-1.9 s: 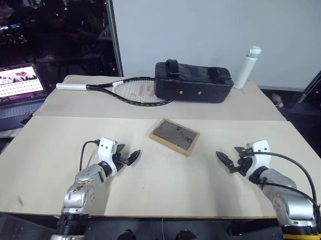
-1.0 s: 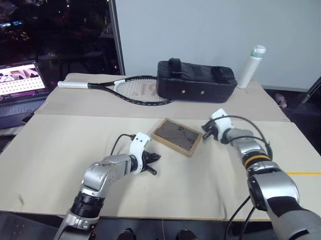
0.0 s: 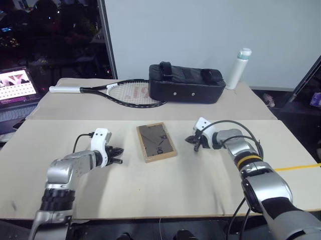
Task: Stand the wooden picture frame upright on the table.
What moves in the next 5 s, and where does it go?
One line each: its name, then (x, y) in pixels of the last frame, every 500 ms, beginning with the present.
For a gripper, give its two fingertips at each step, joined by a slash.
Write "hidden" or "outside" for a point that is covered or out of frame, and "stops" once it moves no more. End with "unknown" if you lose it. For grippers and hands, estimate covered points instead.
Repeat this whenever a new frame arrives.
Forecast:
wooden picture frame: (156, 142) (159, 143) (156, 163) (157, 170) (160, 170) (172, 174) (172, 179) (170, 184) (161, 160) (161, 149) (170, 150)
left gripper: (124, 150)/(123, 149) (143, 145)/(142, 143) (141, 161)/(140, 160) (131, 165)/(130, 164) (144, 163)/(138, 170) (161, 174)/(154, 183) (174, 177)/(167, 183) (174, 186)/(169, 190) (161, 171)/(158, 173) (161, 162)/(158, 163) (167, 161)/(164, 162)
right gripper: (185, 140)/(186, 139) (172, 140)/(173, 138) (173, 160)/(174, 159) (186, 161)/(187, 160) (193, 168)/(194, 167) (190, 170)/(191, 169) (187, 174)/(187, 173) (185, 176)/(186, 175) (196, 152)/(197, 151) (191, 141)/(193, 134) (177, 155)/(180, 137)

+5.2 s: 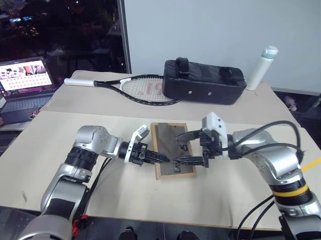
wooden picture frame: (173, 151) (170, 146) (168, 143) (174, 146) (174, 146) (178, 142) (184, 129) (188, 131) stops
left gripper: (170, 160)/(167, 162) (165, 155)/(162, 157) (163, 149)/(160, 152) (167, 151)/(164, 155) (161, 149)/(159, 153) (144, 139)/(145, 146) (140, 147)/(140, 149) (144, 147)/(144, 149) (143, 148)/(143, 149) (144, 145)/(144, 146) (143, 147)/(140, 144)
right gripper: (172, 160)/(176, 138) (184, 166)/(182, 143) (204, 149)/(211, 129) (186, 139)/(191, 118) (182, 141)/(179, 126) (183, 140)/(182, 129) (181, 144)/(186, 137) (186, 148)/(190, 143) (186, 147)/(191, 143) (188, 149)/(192, 145) (204, 154)/(209, 147)

